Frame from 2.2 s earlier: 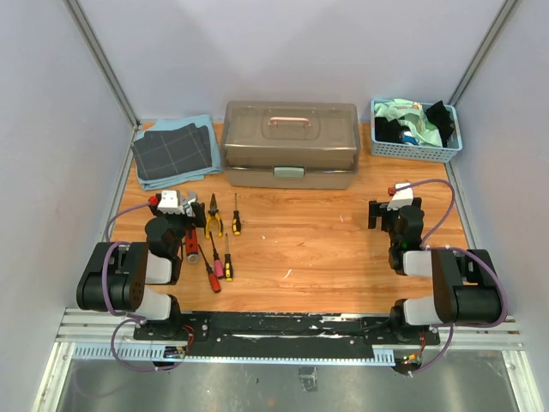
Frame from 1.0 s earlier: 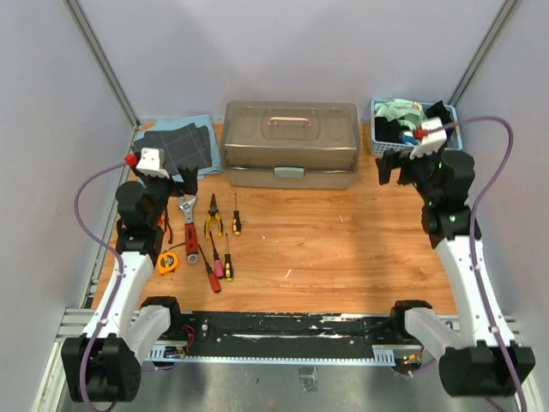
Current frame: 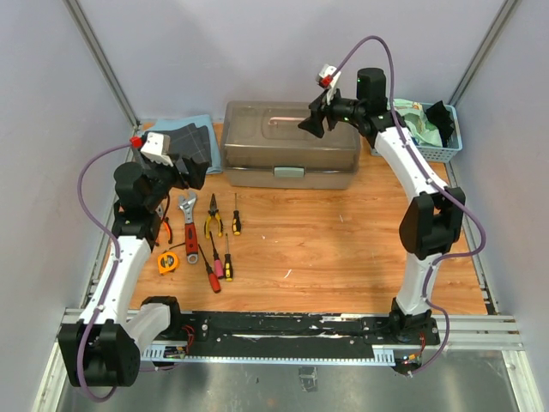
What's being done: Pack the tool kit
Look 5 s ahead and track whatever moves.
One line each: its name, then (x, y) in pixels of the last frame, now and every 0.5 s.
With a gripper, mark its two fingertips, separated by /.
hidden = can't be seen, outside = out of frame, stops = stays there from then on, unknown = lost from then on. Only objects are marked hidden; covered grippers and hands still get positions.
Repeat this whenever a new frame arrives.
grey-brown plastic toolbox: (290, 144) (288, 145) (287, 145) (294, 150) (310, 163) (325, 180) (335, 191) (338, 196) (340, 197) (345, 201) (349, 209)
robot's left gripper: (179, 155)/(207, 161) (181, 156)/(209, 163) (182, 158)/(210, 164) (183, 158)/(210, 164) (186, 159)/(212, 166) (190, 163)/(215, 168) (228, 188)/(244, 190) (260, 172)/(271, 173) (271, 156)/(282, 157) (275, 149)/(286, 149) (277, 149)/(289, 150)
robot's right gripper: (299, 125)/(308, 108) (298, 126)/(303, 115) (296, 119)/(296, 117) (306, 124)/(306, 123) (321, 141)/(322, 139) (339, 160)/(340, 158) (351, 170)/(352, 169) (343, 179)/(345, 178) (341, 178)/(343, 177) (347, 181)/(349, 181) (355, 195)/(356, 194)

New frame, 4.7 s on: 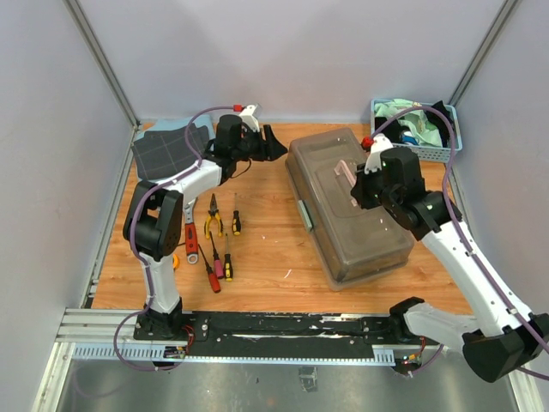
grey-brown plastic toolbox: (349, 208) (349, 210) (350, 210) (351, 212) (352, 213) (352, 213) (353, 213) (357, 212) (362, 211) stops
robot's left gripper: (276, 149)/(287, 150) (276, 153)/(288, 155) (268, 169)/(280, 170) (264, 181)/(277, 182) (274, 209)/(287, 207) (285, 223)/(297, 217) (304, 230)/(315, 220) (311, 227)/(319, 216) (320, 220)/(324, 211) (319, 220)/(323, 213) (314, 219)/(322, 213)
robot's right gripper: (353, 192)/(355, 191) (357, 195)/(359, 194) (359, 202)/(369, 202) (366, 211)/(384, 211) (387, 222)/(418, 221) (377, 218)/(406, 218) (372, 214)/(400, 214) (376, 215)/(403, 215) (382, 214)/(406, 215) stops

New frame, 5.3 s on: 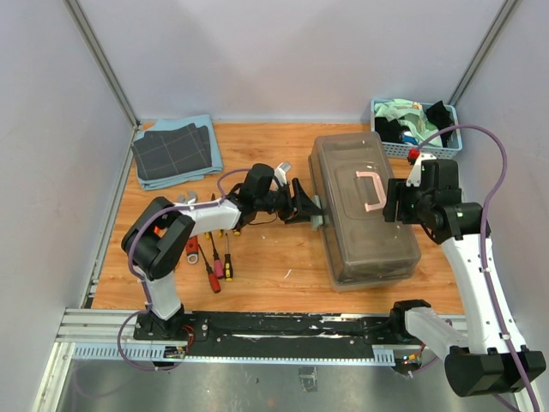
grey-brown plastic toolbox: (365, 211) (355, 212) (349, 210) (344, 206) (339, 203) (337, 203) (337, 203) (338, 202) (342, 201) (345, 199) (382, 203)
robot's left gripper: (312, 219)/(321, 212) (304, 221)/(308, 212) (297, 217)/(299, 208) (296, 209)/(297, 201) (302, 193)/(301, 185) (301, 193)/(300, 186) (301, 193)/(300, 186) (301, 195)/(300, 187) (300, 195)/(299, 189) (298, 197)/(297, 191) (296, 193)/(296, 192)
robot's right gripper: (383, 212)/(405, 212) (374, 213)/(395, 212) (369, 213)/(391, 213) (369, 212)/(392, 211) (370, 197)/(394, 196) (349, 188)/(373, 186) (336, 187)/(353, 185) (341, 184)/(348, 183) (360, 176)/(368, 176) (398, 177)/(399, 177) (405, 158)/(418, 158)

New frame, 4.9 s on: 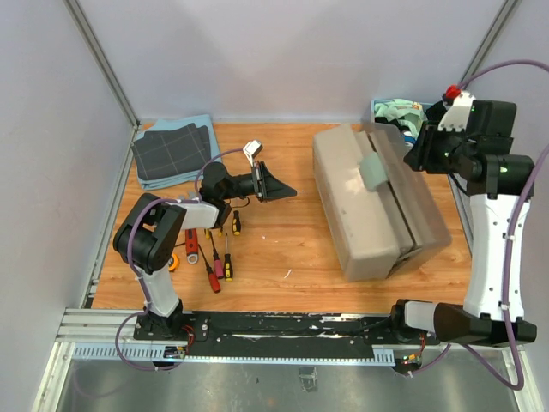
robot's left gripper: (296, 193)/(296, 192) (298, 187)/(298, 187) (301, 177)/(301, 176) (319, 167)/(328, 164) (315, 173)/(327, 169) (312, 172)/(325, 169) (308, 161)/(322, 159) (286, 160)/(301, 158) (284, 158)/(300, 155) (282, 159)/(299, 157) (275, 159)/(292, 156)
robot's right gripper: (405, 158)/(418, 159) (383, 174)/(401, 174) (378, 182)/(397, 182) (375, 203)/(395, 202) (368, 222)/(378, 222) (370, 219)/(372, 219) (347, 223)/(349, 223) (321, 226)/(322, 226) (312, 225)/(313, 225) (306, 226)/(307, 225) (295, 231)/(299, 229)

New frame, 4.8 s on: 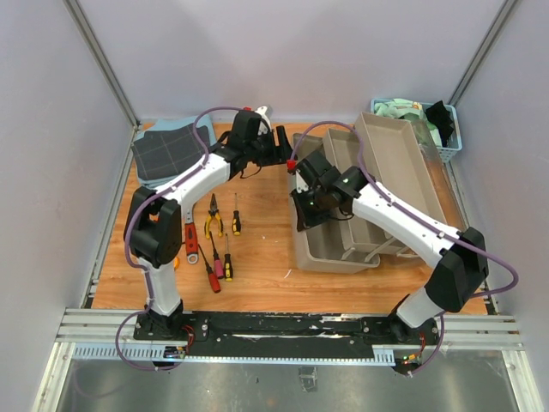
grey-brown plastic toolbox: (373, 197) (381, 200) (381, 200) (381, 200) (379, 200) (363, 212) (354, 217) stops
robot's left gripper: (279, 159)/(296, 157) (271, 164)/(288, 161) (272, 166)/(289, 163) (287, 171)/(304, 170) (292, 179)/(299, 179) (284, 186)/(284, 186) (267, 193)/(277, 194) (223, 154)/(246, 153) (181, 186)/(210, 183) (178, 211)/(205, 205) (181, 219)/(205, 212)
robot's right gripper: (301, 228)/(302, 227) (288, 231)/(300, 225) (298, 193)/(318, 184) (360, 192)/(386, 188) (381, 206)/(409, 204) (382, 210)/(410, 209) (377, 211)/(404, 209) (371, 204)/(402, 201) (307, 167)/(338, 156) (275, 175)/(304, 161) (280, 177)/(310, 164)

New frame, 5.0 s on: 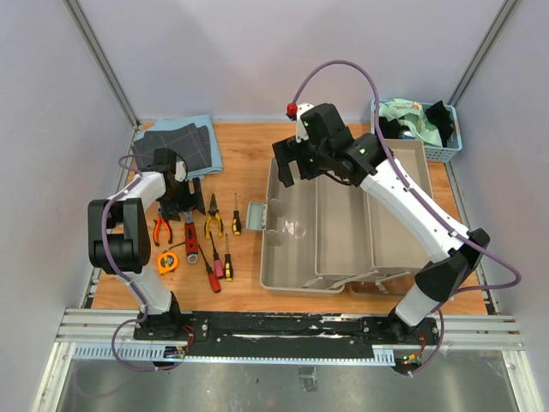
red-handled adjustable wrench: (190, 228) (190, 228) (190, 228) (188, 229) (183, 228) (196, 207) (224, 178) (267, 179) (292, 200) (303, 218) (301, 226)
robot's left gripper: (180, 219)/(204, 212) (182, 217)/(201, 211) (181, 217)/(197, 213) (179, 220)/(190, 218) (182, 219)/(186, 219) (188, 197)/(193, 196) (223, 163)/(228, 162) (268, 164)/(272, 163) (295, 186)/(299, 185) (304, 205)/(309, 204) (300, 216)/(305, 215)
robot's right gripper: (280, 177)/(311, 164) (283, 175)/(314, 162) (284, 174)/(315, 162) (284, 174)/(315, 161) (284, 173)/(315, 161) (287, 173)/(318, 161) (303, 171)/(336, 160) (320, 170)/(355, 162) (333, 172)/(370, 166) (344, 176)/(382, 171) (359, 175)/(398, 173)

